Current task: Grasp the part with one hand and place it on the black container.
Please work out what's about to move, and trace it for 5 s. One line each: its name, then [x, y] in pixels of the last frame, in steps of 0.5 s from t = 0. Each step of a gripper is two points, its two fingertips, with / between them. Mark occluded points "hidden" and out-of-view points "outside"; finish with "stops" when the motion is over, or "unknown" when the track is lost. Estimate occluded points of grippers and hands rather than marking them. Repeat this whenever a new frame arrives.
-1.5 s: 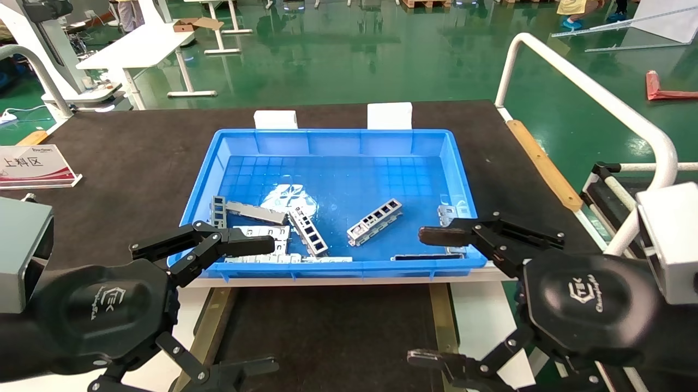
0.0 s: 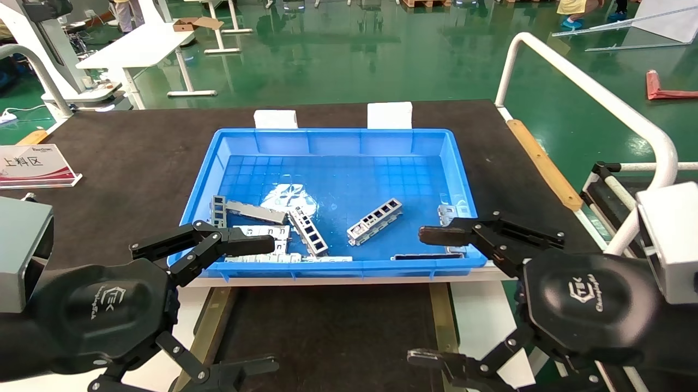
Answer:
gray slotted metal part: [374, 221] [374, 221] [374, 221] [374, 221] [374, 221] [374, 221] [374, 221] [374, 221] [374, 221] [377, 215] [384, 193]
robot's left gripper: [266, 346]/[265, 252] [283, 333]/[278, 247] [328, 288]/[315, 224] [357, 240]/[338, 196] [380, 216]/[358, 182] [381, 216]/[357, 186] [375, 229]/[351, 200] [373, 231]/[348, 204] [370, 231]/[350, 210] [368, 223]/[358, 213] [379, 200]/[373, 195]
robot's right gripper: [454, 346]/[455, 251] [454, 346]/[455, 251] [454, 346]/[455, 251] [454, 346]/[455, 251] [454, 346]/[455, 251] [454, 346]/[455, 251] [454, 346]/[455, 251] [453, 345]/[455, 252] [445, 332]/[447, 260] [437, 310]/[439, 275] [435, 296]/[436, 288]

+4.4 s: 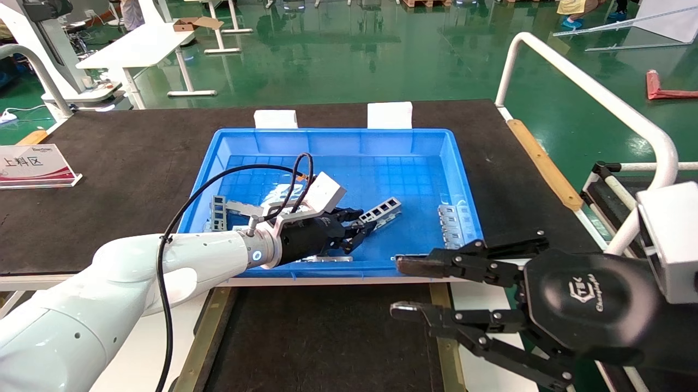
gray slotted metal part: [375, 219] [382, 197] [404, 209] [399, 279] [382, 340] [361, 348] [349, 328] [346, 310] [343, 313] [342, 316] [347, 319]
robot's left gripper: [368, 225]/[355, 213] [376, 205]/[370, 199] [392, 208]/[387, 202] [389, 274]/[385, 265] [376, 348]/[371, 340] [353, 359]/[346, 354] [345, 334]/[338, 333] [345, 317]/[338, 317] [340, 320]/[334, 321] [341, 327]/[335, 328] [350, 322]/[338, 322]
robot's right gripper: [438, 315]/[440, 272] [435, 298]/[436, 286] [435, 294]/[436, 290] [435, 294]/[435, 290] [435, 294]/[435, 290] [435, 294]/[435, 290] [435, 294]/[435, 290] [435, 294]/[435, 290] [435, 294]/[435, 290] [435, 295]/[436, 289] [436, 305]/[437, 280]

